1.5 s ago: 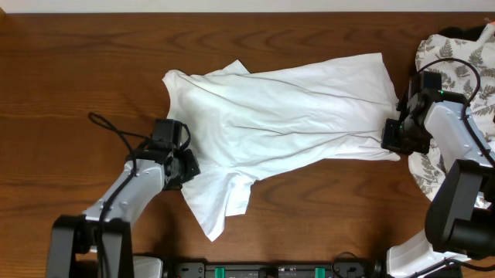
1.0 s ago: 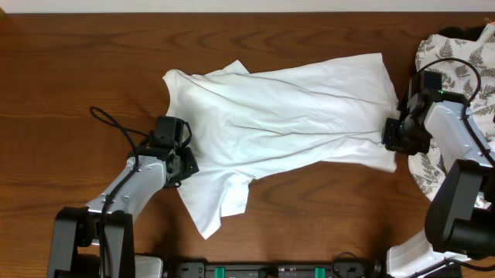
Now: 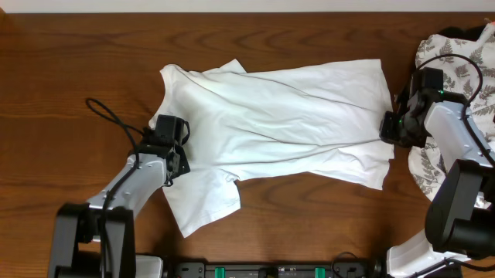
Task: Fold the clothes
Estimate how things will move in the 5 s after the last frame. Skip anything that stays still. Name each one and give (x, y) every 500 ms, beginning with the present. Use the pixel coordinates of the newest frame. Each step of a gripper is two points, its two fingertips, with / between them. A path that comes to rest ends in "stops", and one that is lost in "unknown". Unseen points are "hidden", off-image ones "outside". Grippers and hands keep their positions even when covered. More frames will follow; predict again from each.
robot's left gripper: (167, 166)/(168, 166) (154, 81)/(158, 79) (174, 49)/(181, 47) (177, 67)/(183, 65) (186, 86)/(192, 85) (189, 112)/(192, 111) (187, 121)/(188, 120) (182, 71)/(183, 70) (189, 88)/(189, 88) (187, 108)/(187, 107) (175, 87)/(184, 85)
robot's right gripper: (386, 138)/(390, 140) (377, 89)/(394, 93) (363, 63)/(386, 66) (345, 69)/(369, 69) (346, 83)/(370, 83) (354, 85)/(379, 86) (352, 89)/(379, 89) (342, 93)/(369, 93) (341, 96)/(368, 96) (341, 99)/(368, 99) (341, 100)/(369, 100)

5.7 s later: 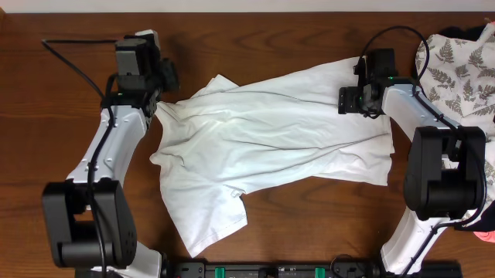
robot's left gripper: (161, 65)/(175, 63) (165, 82)/(185, 78) (148, 90)/(167, 85) (145, 102)/(164, 94) (156, 103)/(165, 97) (167, 90)/(167, 90) (183, 95)/(184, 95) (204, 125)/(205, 125) (212, 136)/(220, 137) (210, 123)/(229, 124) (176, 107)/(195, 103)

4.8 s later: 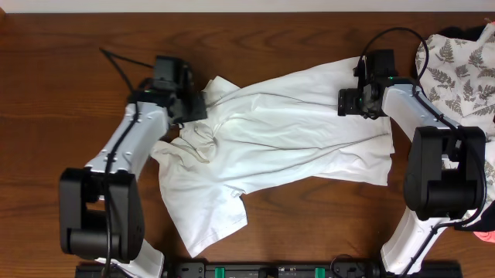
robot's left gripper: (189, 109)/(207, 107) (180, 105)/(197, 102) (182, 105)/(195, 102) (183, 108)/(190, 107) (185, 84)/(185, 84) (171, 73)/(176, 72) (172, 88)/(194, 84) (174, 91)/(196, 88) stops
robot's right gripper: (341, 106)/(369, 107) (341, 106)/(369, 107) (341, 107)/(369, 107) (341, 107)/(370, 107) (342, 107)/(370, 108) (342, 108)/(371, 109) (342, 108)/(371, 109) (344, 84)/(367, 85) (344, 71)/(373, 70) (370, 78)/(392, 80) (362, 85)/(364, 85)

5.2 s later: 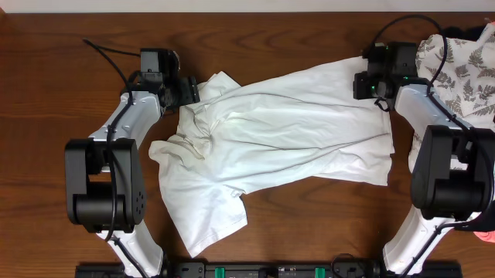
white t-shirt: (267, 141) (267, 141) (267, 141) (267, 141) (267, 141) (266, 140) (263, 137) (260, 133) stops
robot's left gripper: (173, 92)/(197, 88) (174, 91)/(197, 87) (172, 94)/(194, 90) (175, 91)/(185, 89) (176, 97)/(189, 95) (188, 93)/(189, 93) (167, 65)/(168, 64) (159, 41)/(160, 41) (161, 33)/(161, 33) (149, 38)/(172, 36) (146, 75)/(172, 69)

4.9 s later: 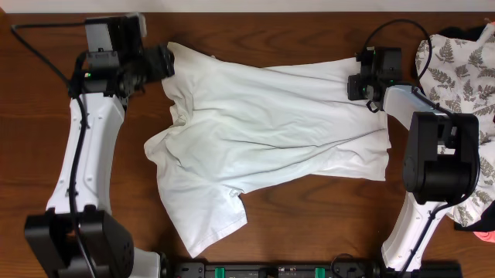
robot's left gripper: (145, 61)/(171, 56) (155, 102)/(180, 92) (162, 110)/(186, 99) (169, 106)/(192, 96) (172, 103)/(186, 97) (179, 106)/(181, 105) (151, 89)/(155, 87) (129, 89)/(161, 80) (147, 106)/(182, 99) (155, 117)/(187, 110) (154, 121)/(186, 114)

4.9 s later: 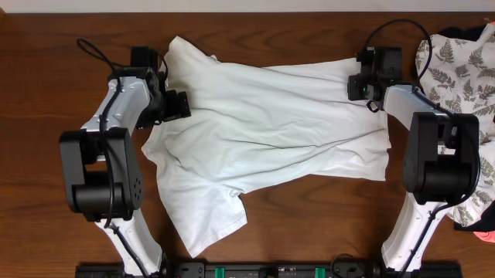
robot's left gripper: (154, 120)/(187, 113) (139, 122)/(172, 116) (112, 130)/(144, 118) (104, 118)/(137, 105) (123, 117)/(156, 99) (156, 139)/(190, 121) (169, 125)/(204, 112) (170, 116)/(203, 104) stops
robot's right gripper: (357, 84)/(357, 84) (357, 85)/(357, 85) (356, 85)/(358, 85) (346, 83)/(370, 81) (355, 82)/(384, 83) (368, 116)/(400, 124) (377, 84)/(384, 85) (339, 79)/(339, 79) (339, 74)/(339, 74) (347, 86)/(347, 86) (343, 92)/(343, 92)

